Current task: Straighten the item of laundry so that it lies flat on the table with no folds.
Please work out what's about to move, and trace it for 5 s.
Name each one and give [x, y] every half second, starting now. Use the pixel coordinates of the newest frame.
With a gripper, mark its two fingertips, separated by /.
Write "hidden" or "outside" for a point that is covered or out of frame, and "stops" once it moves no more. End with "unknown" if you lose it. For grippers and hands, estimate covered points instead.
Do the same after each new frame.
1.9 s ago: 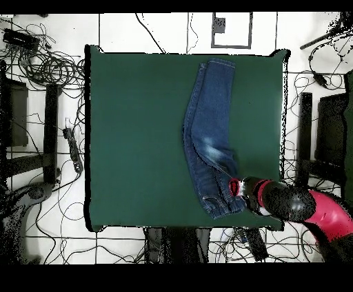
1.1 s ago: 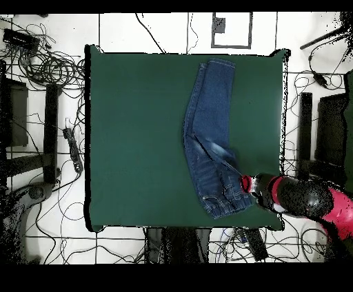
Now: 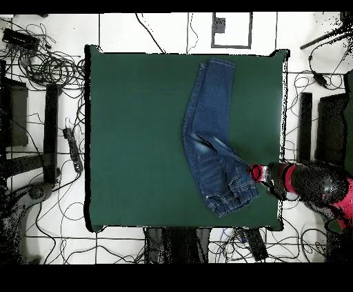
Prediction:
blue denim jeans: [216, 143] [217, 143] [221, 144] [232, 146] [232, 146] [231, 144] [231, 144] stops
gripper: [248, 170]/[248, 170] [252, 166]/[252, 166] [265, 171]/[265, 171] [284, 180]/[284, 180] [284, 179]/[284, 179] [277, 170]/[277, 170] [278, 168]/[278, 168] [280, 164]/[280, 164] [280, 161]/[280, 161] [276, 161]/[283, 161] [278, 161]/[287, 160]

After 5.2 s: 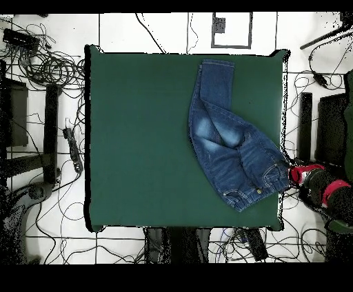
gripper: [283, 160]/[292, 159] [292, 150]/[304, 148] [291, 139]/[305, 133] [271, 138]/[284, 131] [261, 148]/[274, 143] [261, 155]/[274, 151] [246, 163]/[259, 159] [235, 170]/[247, 166] [231, 176]/[242, 172] [224, 183]/[234, 179] [220, 194]/[230, 189]

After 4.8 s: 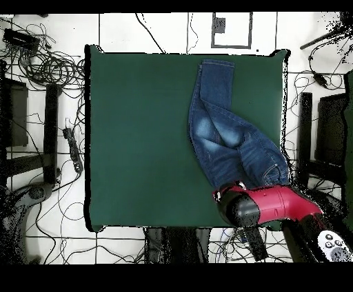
gripper: [221, 190]/[231, 185] [220, 199]/[229, 194] [212, 202]/[221, 196] [207, 202]/[215, 196] [220, 196]/[229, 192] [235, 191]/[245, 187] [232, 191]/[243, 187] [230, 193]/[240, 190] [226, 200]/[237, 197] [225, 201]/[235, 198] [216, 201]/[225, 198]

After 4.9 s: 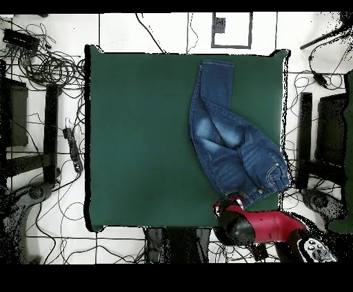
blue denim jeans: [234, 143] [233, 144] [231, 145] [231, 145] [231, 145] [230, 145] [230, 144] [229, 144] [229, 143] [228, 143] [226, 144]
gripper: [218, 202]/[228, 198] [215, 201]/[224, 197] [216, 199]/[220, 198] [217, 198]/[217, 198] [217, 198]/[217, 198] [218, 198]/[218, 198] [218, 196]/[218, 196] [221, 190]/[221, 190] [222, 188]/[222, 188] [216, 187]/[216, 187] [209, 187]/[209, 187]

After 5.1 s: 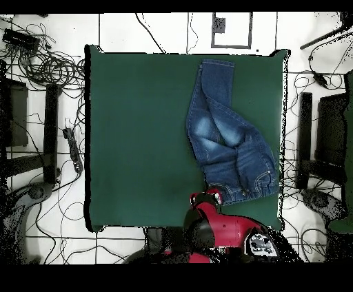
blue denim jeans: [226, 144] [224, 144] [221, 145] [217, 145] [214, 146] [213, 146] [213, 146] [210, 147] [207, 147] stops
gripper: [208, 188]/[208, 188] [204, 189]/[204, 189] [197, 189]/[197, 189] [190, 190]/[190, 190] [185, 192]/[185, 192] [183, 192]/[183, 192] [180, 196]/[180, 196] [176, 196]/[176, 196] [169, 193]/[169, 193] [169, 193]/[169, 193] [171, 198]/[171, 198]

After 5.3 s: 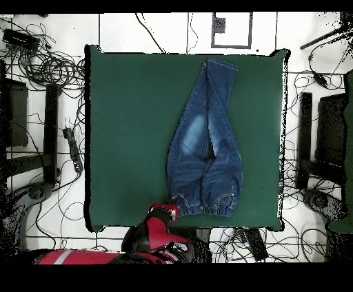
gripper: [172, 199]/[174, 200] [169, 199]/[179, 200] [171, 197]/[181, 199] [170, 198]/[180, 200] [178, 193]/[188, 196] [186, 192]/[196, 195] [189, 197]/[199, 200] [195, 194]/[206, 197] [208, 182]/[219, 184] [222, 168]/[233, 170] [225, 160]/[237, 161]

